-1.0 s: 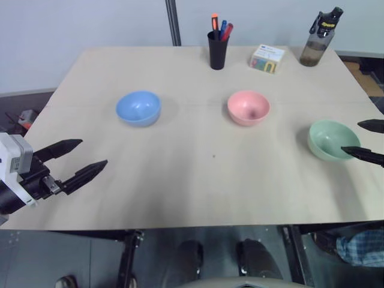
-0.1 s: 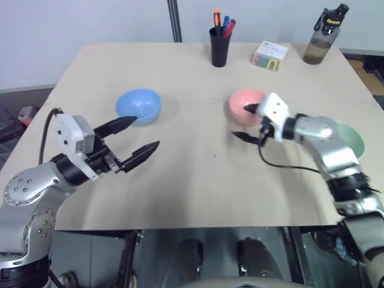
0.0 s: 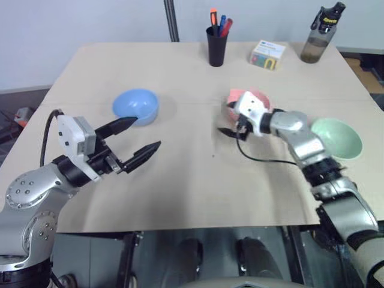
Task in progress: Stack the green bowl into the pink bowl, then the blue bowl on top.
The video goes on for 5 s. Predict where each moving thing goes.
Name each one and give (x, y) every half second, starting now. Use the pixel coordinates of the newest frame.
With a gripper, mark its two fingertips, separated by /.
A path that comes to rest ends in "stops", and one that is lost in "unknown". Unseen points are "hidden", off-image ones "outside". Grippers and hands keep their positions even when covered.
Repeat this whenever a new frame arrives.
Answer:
pink bowl: (248, 107) (248, 103) (247, 104) (237, 106) (219, 143) stops
green bowl: (334, 139) (334, 139) (334, 139) (334, 139) (334, 139) (334, 139) (334, 139) (335, 137) (322, 126) (250, 118) (235, 130)
left gripper: (138, 118)/(161, 142) (133, 122)/(159, 145) (139, 121)/(163, 145) (140, 122)/(164, 147) (144, 122)/(167, 148) (163, 116)/(182, 142) (169, 118)/(187, 144) (169, 118)/(186, 144) (170, 125)/(184, 152) (167, 138)/(175, 170) (143, 123)/(158, 149)
right gripper: (226, 105)/(217, 128) (220, 106)/(216, 119) (228, 102)/(222, 118) (226, 119)/(223, 124) (206, 153)/(206, 170) (276, 112)/(259, 134) (305, 120)/(283, 136) (314, 131)/(298, 138) (301, 133)/(296, 137) (240, 128)/(232, 136) (232, 118)/(223, 136)

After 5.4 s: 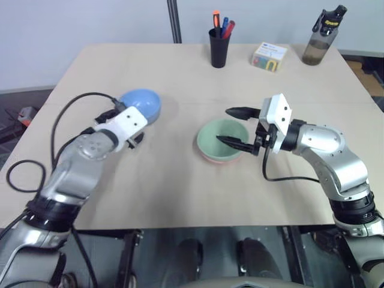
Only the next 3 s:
blue bowl: (137, 107) (134, 103) (152, 98) (217, 92) (218, 108) (219, 125) (220, 134)
left gripper: (123, 112)/(145, 132) (138, 114)/(142, 120) (155, 113)/(158, 117) (215, 109)/(218, 116) (208, 107)/(212, 119) (202, 105)/(207, 122) (185, 115)/(193, 134)
right gripper: (225, 111)/(215, 136) (231, 110)/(220, 134) (248, 111)/(235, 135) (290, 122)/(275, 145) (292, 127)/(278, 153) (294, 132)/(282, 161) (290, 131)/(279, 161)

